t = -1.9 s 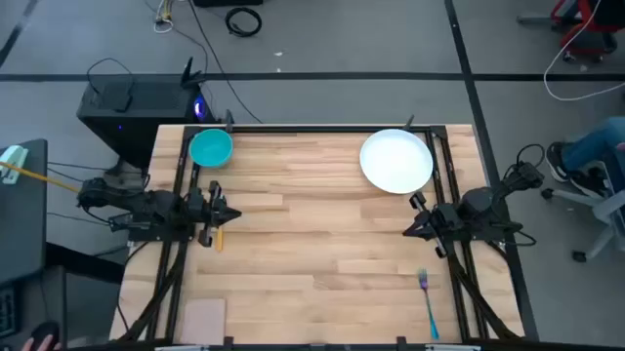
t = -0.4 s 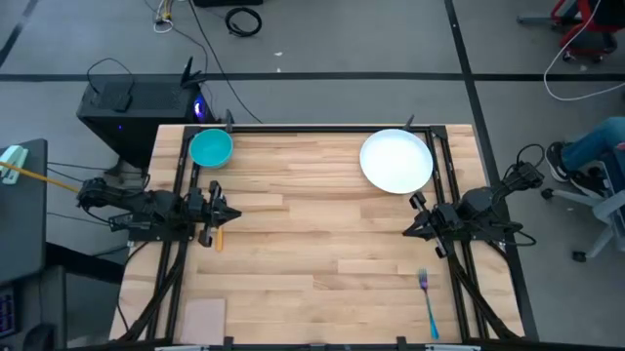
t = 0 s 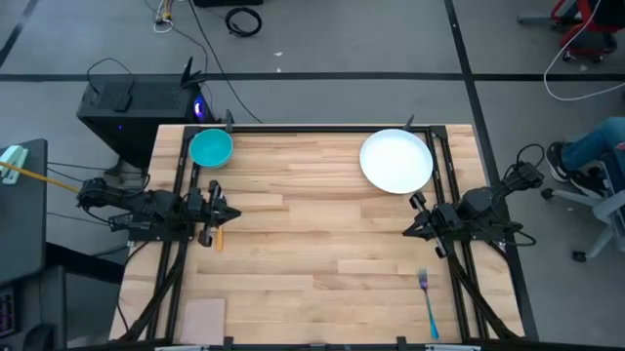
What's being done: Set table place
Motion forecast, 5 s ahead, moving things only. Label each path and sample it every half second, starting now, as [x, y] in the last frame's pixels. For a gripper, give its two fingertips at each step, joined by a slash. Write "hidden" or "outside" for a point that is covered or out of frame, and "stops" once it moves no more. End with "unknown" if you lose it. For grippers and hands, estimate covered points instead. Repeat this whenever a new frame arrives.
teal bowl: [211, 148] [211, 148] [211, 148] [211, 148] [211, 148] [211, 148] [211, 148] [213, 147] [222, 139] [232, 132] [259, 141]
robot's left gripper: [241, 213]/[241, 215] [236, 194]/[236, 194] [219, 175]/[219, 175] [216, 166]/[216, 166] [227, 159]/[227, 159] [231, 157]/[231, 157] [221, 153]/[230, 154] [224, 154]/[234, 158] [225, 160]/[230, 161] [238, 152]/[238, 152] [276, 158]/[276, 159]
robot's right gripper: [403, 235]/[402, 234] [403, 235]/[402, 234] [403, 235]/[402, 234] [403, 235]/[402, 234] [403, 235]/[402, 234] [403, 235]/[402, 234] [403, 235]/[402, 234] [402, 236]/[402, 234] [402, 236]/[401, 235] [401, 230]/[401, 230] [395, 222]/[395, 222]

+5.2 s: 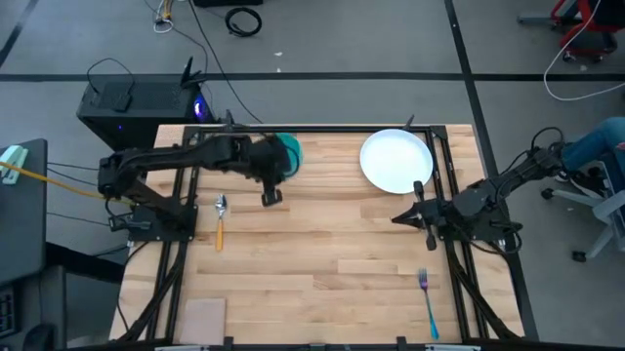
teal bowl: [280, 155] [299, 187] [308, 201] [310, 203] [312, 206] [314, 209] [318, 203] [321, 198] [326, 196] [330, 182] [351, 160]
robot's left gripper: [285, 179]/[285, 179] [296, 210]/[296, 211] [304, 224]/[304, 224] [305, 226]/[305, 226] [305, 229]/[305, 230] [305, 229]/[305, 230] [307, 219]/[307, 220] [308, 211]/[307, 212] [312, 209]/[310, 212] [329, 197]/[323, 209] [319, 193]/[315, 205]
robot's right gripper: [391, 221]/[391, 220] [368, 214]/[367, 205] [347, 212]/[344, 201] [331, 211]/[327, 200] [332, 215]/[326, 206] [337, 219]/[331, 209] [338, 219]/[333, 211] [336, 216]/[335, 214] [338, 215]/[337, 215] [337, 212]/[337, 212] [348, 186]/[348, 185]

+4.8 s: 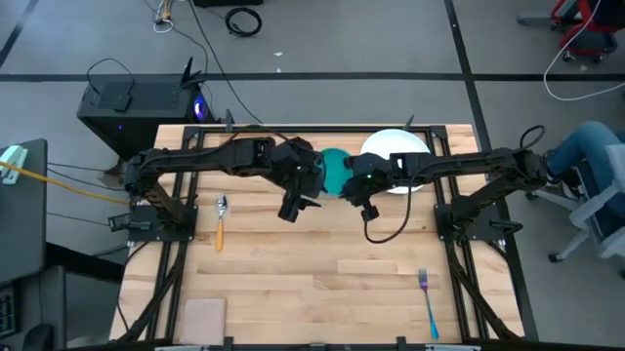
teal bowl: [333, 172] [379, 141] [394, 142] [398, 146] [399, 150] stops
robot's left gripper: [327, 192]/[321, 205] [314, 194]/[312, 198] [312, 203]/[312, 203] [312, 202]/[312, 203] [312, 203]/[312, 203] [312, 202]/[312, 203] [312, 201]/[312, 202] [291, 192]/[291, 192] [263, 189]/[263, 190] [240, 206]/[240, 206] [225, 234]/[225, 234]
robot's right gripper: [340, 197]/[340, 197] [370, 165]/[370, 165] [388, 156]/[388, 156] [385, 164]/[385, 164] [385, 166]/[385, 166] [383, 167]/[386, 165] [380, 165]/[385, 159] [383, 152]/[386, 150] [379, 169]/[379, 169] [378, 199]/[378, 199] [378, 201]/[379, 200]

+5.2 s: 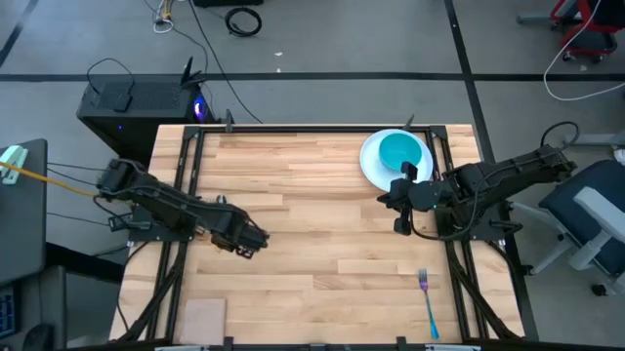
spoon with orange handle: [220, 221] [220, 221] [220, 221] [220, 221] [220, 221] [223, 221] [225, 222] [227, 222] [238, 220] [266, 208] [290, 194]
robot's left gripper: [226, 243]/[226, 243] [223, 244]/[223, 244] [220, 242]/[227, 244] [214, 241]/[221, 242] [216, 245]/[222, 245] [216, 245]/[220, 245] [216, 245]/[218, 245] [216, 244]/[218, 245] [224, 245]/[226, 246] [251, 231]/[253, 232] [273, 212]/[274, 214]
robot's right gripper: [378, 200]/[379, 199] [378, 197]/[378, 197] [378, 197]/[378, 197] [378, 197]/[378, 197] [378, 197]/[378, 197] [378, 197]/[378, 197] [378, 197]/[379, 197] [378, 198]/[379, 197] [378, 199]/[379, 195] [378, 207]/[378, 197] [364, 217]/[362, 207]

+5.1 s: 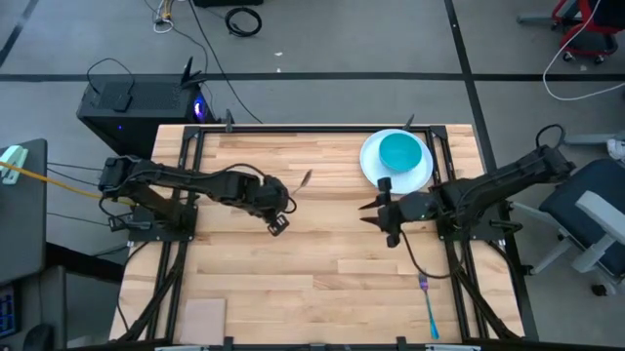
spoon with orange handle: [294, 191] [308, 189] [313, 187] hidden hidden hidden hidden [328, 218] [333, 220] stops
robot's left gripper: [277, 211]/[278, 213] [300, 204]/[301, 206] [300, 202]/[301, 204] [291, 211]/[292, 212] [286, 215]/[287, 217] [283, 218]/[284, 220] [288, 211]/[287, 213] [294, 213]/[294, 216] [296, 216]/[295, 218] [294, 220]/[293, 222] [297, 221]/[297, 224]
robot's right gripper: [361, 218]/[360, 209] [347, 211]/[347, 202] [346, 209]/[346, 199] [344, 206]/[343, 197] [346, 213]/[343, 204] [349, 230]/[346, 220] stops

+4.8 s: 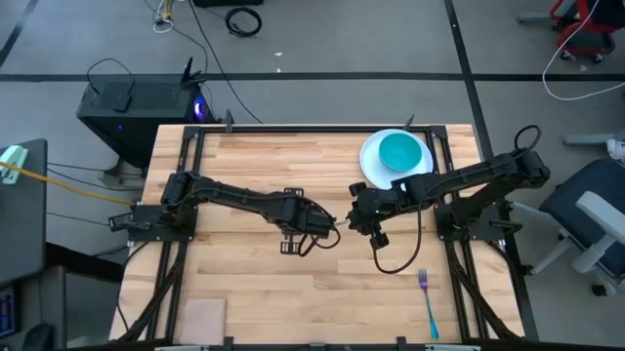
spoon with orange handle: [334, 223] [335, 222] [336, 222] [337, 222] [343, 213] [355, 190] [378, 157] [406, 117] [402, 129] [399, 136] [398, 140]
robot's left gripper: [295, 221]/[295, 223] [299, 217]/[299, 220] [303, 218]/[303, 220] [303, 217]/[303, 220] [303, 214]/[302, 223] [300, 204]/[300, 214] stops
robot's right gripper: [351, 229]/[347, 220] [351, 229]/[347, 220] [350, 226]/[349, 223] [349, 225]/[349, 224] [351, 218]/[351, 218] [359, 202]/[359, 202] [390, 151]/[390, 151] [410, 139]/[410, 139] [406, 148]/[406, 148] [404, 154]/[404, 154] [402, 159]/[402, 159]

